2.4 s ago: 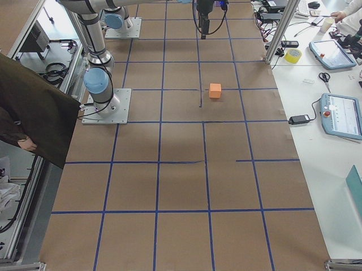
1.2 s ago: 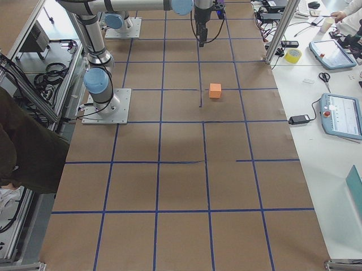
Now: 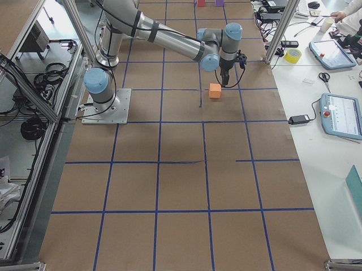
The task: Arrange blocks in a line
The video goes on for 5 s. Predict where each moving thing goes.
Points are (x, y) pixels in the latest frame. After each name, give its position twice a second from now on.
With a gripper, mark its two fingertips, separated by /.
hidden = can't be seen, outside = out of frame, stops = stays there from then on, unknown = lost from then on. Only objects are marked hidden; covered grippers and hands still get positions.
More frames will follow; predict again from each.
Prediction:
orange block: (215, 91) (216, 86) (216, 82) (218, 71) (213, 63) (209, 56) (206, 53) stops
robot's left gripper: outside outside outside outside outside outside outside outside outside outside (210, 8)/(211, 15)
robot's right gripper: (222, 75)/(223, 86) (218, 85)/(218, 96) (217, 88)/(217, 95) (219, 70)/(220, 76) (216, 50)/(216, 56) (209, 51)/(209, 56) (207, 51)/(208, 57) (207, 53)/(208, 58) (207, 50)/(208, 59) (213, 44)/(214, 53) (213, 41)/(213, 52)

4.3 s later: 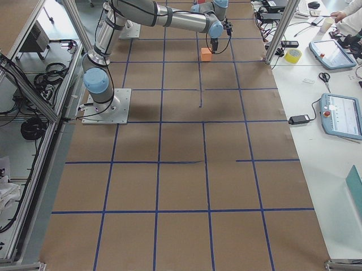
orange block: (206, 55) (206, 55) (206, 55) (206, 55) (206, 55) (207, 52) (211, 42) (214, 32) (217, 24) hidden hidden
robot's left gripper: outside outside/(206, 6) (214, 21)/(215, 28) (210, 38)/(211, 46) (208, 46)/(209, 55) (207, 50)/(208, 58) (207, 53)/(207, 59) (211, 44)/(212, 49) (218, 23)/(219, 29) (218, 7)/(219, 12) outside/(218, 3)
robot's right gripper: (211, 45)/(212, 54) (216, 45)/(217, 55) (205, 30)/(205, 41) (197, 30)/(197, 41) (200, 31)/(201, 42) (199, 31)/(200, 42) (197, 30)/(198, 41) stops

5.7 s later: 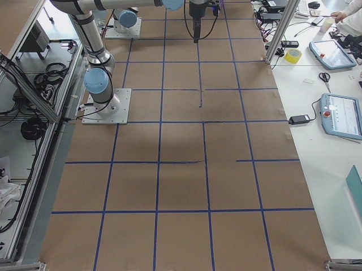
robot's left gripper: outside outside outside outside outside outside/(213, 0) outside/(212, 2) (212, 2)/(212, 5) stops

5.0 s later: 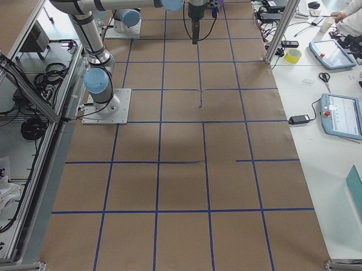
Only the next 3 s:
robot's left gripper: (211, 3)/(211, 7) outside outside outside outside outside outside

